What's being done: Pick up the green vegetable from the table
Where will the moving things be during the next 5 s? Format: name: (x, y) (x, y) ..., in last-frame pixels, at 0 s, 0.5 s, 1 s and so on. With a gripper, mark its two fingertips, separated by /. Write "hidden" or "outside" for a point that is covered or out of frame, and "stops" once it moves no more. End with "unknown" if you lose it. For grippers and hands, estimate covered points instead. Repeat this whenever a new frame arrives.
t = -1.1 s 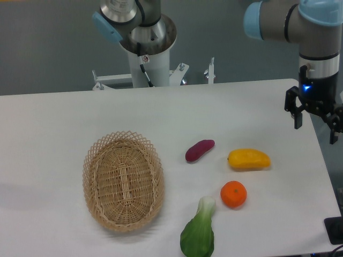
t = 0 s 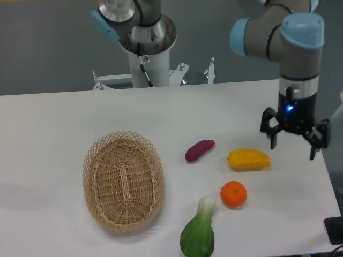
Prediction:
green bok choy: (199, 231) (199, 231) (199, 231) (199, 231) (199, 231) (200, 232) (208, 228) (222, 216) (234, 193) (238, 175) (238, 172)
gripper: (312, 155)/(276, 146) (272, 180)/(239, 170) (239, 198)/(210, 187) (219, 206)/(191, 194) (217, 210)/(191, 198) (209, 208)/(200, 204) (215, 207)/(209, 204) (233, 194)/(227, 191) (250, 165)/(243, 162) (256, 148)/(249, 144) (255, 148)/(249, 145)

